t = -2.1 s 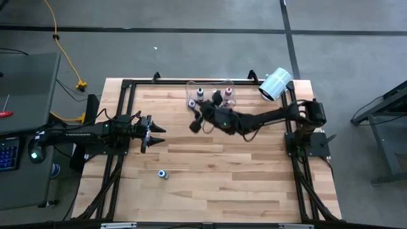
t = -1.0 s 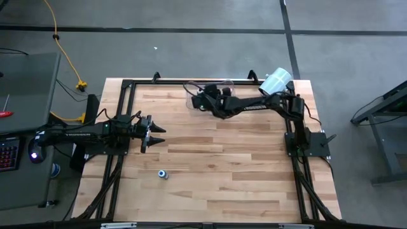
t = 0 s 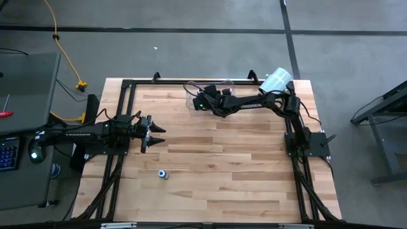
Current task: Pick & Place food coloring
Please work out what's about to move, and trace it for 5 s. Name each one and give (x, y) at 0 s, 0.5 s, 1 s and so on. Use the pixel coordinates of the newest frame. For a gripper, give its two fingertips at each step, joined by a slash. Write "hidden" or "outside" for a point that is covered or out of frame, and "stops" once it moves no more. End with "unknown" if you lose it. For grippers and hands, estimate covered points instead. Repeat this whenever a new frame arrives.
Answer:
right gripper: (212, 99)/(206, 101) (214, 98)/(204, 102) (214, 97)/(203, 103) (212, 100)/(202, 108) (201, 124)/(198, 137) (209, 151)/(208, 160) (200, 164)/(199, 173) (182, 165)/(181, 176) (167, 164)/(165, 177) (164, 167)/(162, 179) (162, 167)/(160, 179)

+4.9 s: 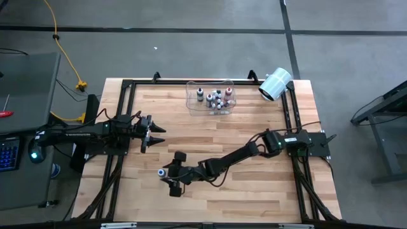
blue food coloring bottle: (163, 174) (163, 173) (163, 173) (163, 173) (162, 173) (170, 155) (182, 133) (202, 113) (199, 96) hidden hidden
right gripper: (162, 167)/(160, 179) (160, 167)/(159, 178) (159, 167)/(158, 177) (159, 168)/(158, 176) (159, 169)/(158, 177) (169, 151)/(167, 158) (184, 131)/(179, 136) (205, 111)/(199, 115) (202, 95)/(196, 99) stops

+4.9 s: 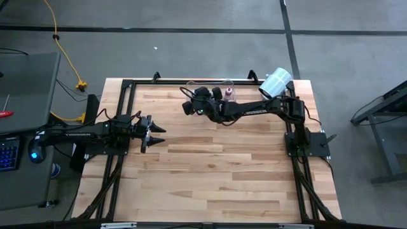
right gripper: (203, 98)/(197, 101) (202, 98)/(196, 101) (203, 99)/(198, 102) (204, 101)/(198, 104) (205, 103)/(199, 105) (205, 106)/(199, 108) (205, 109)/(199, 111) (204, 109)/(198, 111) (207, 109)/(195, 113) (203, 104)/(194, 111) (200, 100)/(192, 109)

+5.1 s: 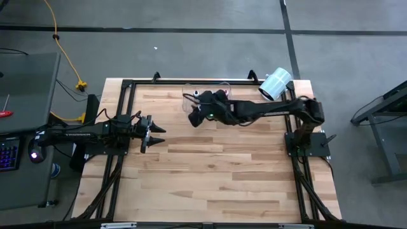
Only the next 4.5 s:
right gripper: (200, 99)/(191, 109) (212, 113)/(210, 120) (230, 123)/(230, 125) (243, 122)/(243, 123) (251, 119)/(251, 120) (254, 117)/(254, 118) (259, 119)/(259, 120) (258, 120)/(258, 122) (256, 122)/(256, 123) (254, 123)/(254, 124)

